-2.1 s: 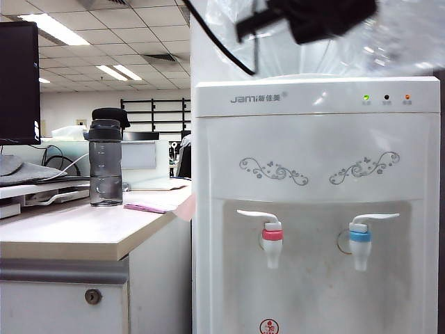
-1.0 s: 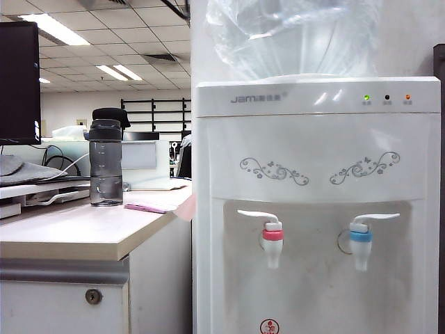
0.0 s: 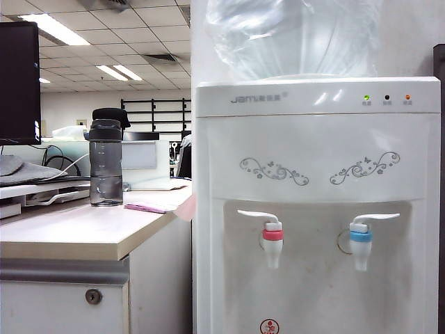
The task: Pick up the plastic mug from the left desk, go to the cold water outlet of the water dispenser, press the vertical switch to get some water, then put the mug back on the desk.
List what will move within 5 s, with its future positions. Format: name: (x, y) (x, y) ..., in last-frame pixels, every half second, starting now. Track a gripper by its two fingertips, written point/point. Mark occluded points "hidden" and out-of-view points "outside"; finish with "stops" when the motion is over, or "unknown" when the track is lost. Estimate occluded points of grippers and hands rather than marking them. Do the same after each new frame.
clear textured plastic mug: (243, 8) (184, 34) (132, 62) (99, 77) (96, 69) (86, 48) (67, 29) (53, 58) (47, 100) (61, 137) (72, 174)
robot's left gripper: outside (143, 28)/(143, 28) (90, 61)/(90, 61) (63, 70)/(64, 70) (66, 71)/(66, 71) (49, 43)/(50, 43) (31, 25)/(31, 25) (20, 52)/(20, 52) (9, 96)/(10, 96) (25, 130)/(25, 130) (32, 165)/(33, 165)

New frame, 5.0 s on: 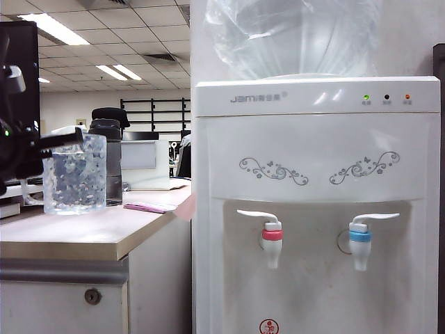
clear textured plastic mug: (72, 174) (79, 183) (86, 192) (87, 196) stops
robot's left gripper: (32, 162)/(32, 162) (43, 163)/(44, 163) (48, 184)/(49, 184) (48, 193)/(48, 193) (48, 194)/(48, 194) (40, 194)/(56, 191) (33, 192)/(49, 188) (26, 196)/(55, 190) (8, 204)/(40, 199) (25, 131)/(25, 131) (40, 68)/(44, 68)

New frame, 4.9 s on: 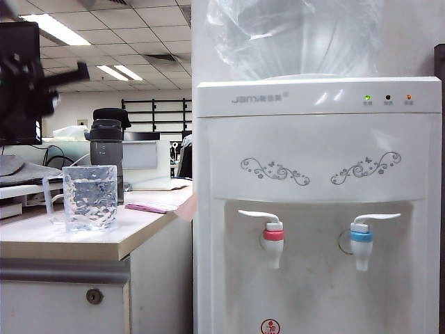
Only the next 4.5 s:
robot's left gripper: (53, 100)/(53, 100) outside outside outside stops

